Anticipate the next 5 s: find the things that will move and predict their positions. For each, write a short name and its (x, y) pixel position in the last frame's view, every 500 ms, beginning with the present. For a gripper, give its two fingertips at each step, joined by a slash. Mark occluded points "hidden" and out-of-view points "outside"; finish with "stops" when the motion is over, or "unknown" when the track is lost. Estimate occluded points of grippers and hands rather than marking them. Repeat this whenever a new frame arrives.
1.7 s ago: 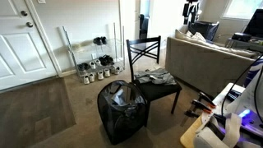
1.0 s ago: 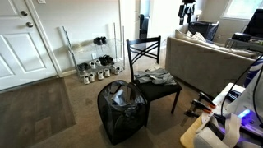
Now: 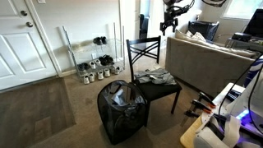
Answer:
gripper: (173, 32)/(164, 36) (171, 43)/(162, 46) (170, 45)/(162, 47) (169, 47)/(161, 48) (160, 59)/(152, 59) (159, 65)/(151, 65) (159, 65)/(151, 65) (161, 67)/(153, 67) (160, 67)/(152, 67) (160, 75)/(152, 75) (160, 76)/(153, 74)

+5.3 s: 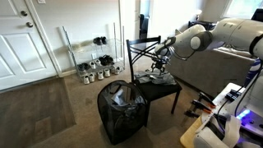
gripper: (160, 75)/(153, 72) (159, 76)/(154, 72) (160, 76)/(156, 73) (161, 77)/(157, 73) (161, 77)/(157, 73) (159, 78)/(157, 74) (158, 79)/(157, 75) (158, 79)/(157, 76) (158, 77)/(158, 77) (161, 71)/(161, 71) (163, 68)/(163, 67)

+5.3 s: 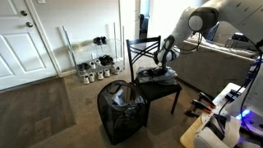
grey garment: (157, 76) (158, 75) (161, 74) (163, 74) (163, 74) (161, 74) (156, 73) (150, 71) (146, 73) (143, 75) (139, 78)
gripper: (163, 68)/(163, 67) (164, 65)/(164, 64) (168, 58)/(167, 57) (170, 55)/(169, 55) (170, 56)/(169, 55) (169, 56)/(169, 56) (158, 52)/(157, 51) (148, 48)/(148, 47) (143, 49)/(142, 48) (137, 52)/(136, 51) (130, 57)/(130, 56)

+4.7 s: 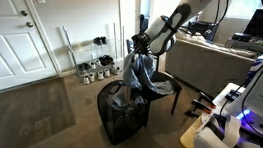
grey garment: (142, 76) (137, 79) (135, 82) (137, 87) (138, 90) (135, 90) (134, 89) (133, 88) (135, 91) (136, 93) (136, 93)
gripper: (134, 54)/(134, 53) (129, 58)/(128, 57) (119, 69)/(118, 68) (128, 77)/(127, 76) (135, 73)/(134, 72) (126, 79)/(125, 78) (125, 73)/(124, 72) (123, 71)/(122, 71) (121, 73)/(119, 72) (124, 73)/(117, 68) (148, 69)/(140, 64)

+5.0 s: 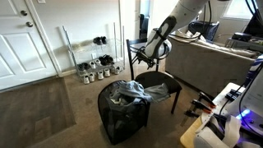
gripper: (148, 69)/(140, 64) (155, 72)/(148, 66) (155, 72)/(148, 66) (151, 78)/(146, 71) (153, 87)/(149, 80) (154, 89)/(150, 83) (154, 91)/(151, 85) (153, 91)/(151, 86) (151, 90)/(150, 87) (150, 87)/(150, 86) (142, 75)/(142, 75)

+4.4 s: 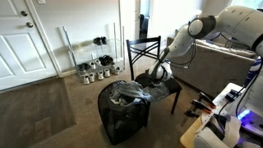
grey garment: (136, 92) (133, 92) (129, 92) (127, 91) (126, 93) (126, 94) stops
gripper: (150, 87)/(150, 87) (145, 79)/(145, 79) (129, 65)/(128, 64) (120, 76)/(119, 76) (129, 93)/(128, 93) (134, 96)/(133, 95) (124, 97)/(124, 97) (128, 98)/(123, 95) (149, 90)/(142, 84) (149, 91)/(143, 85) (144, 88)/(140, 81)

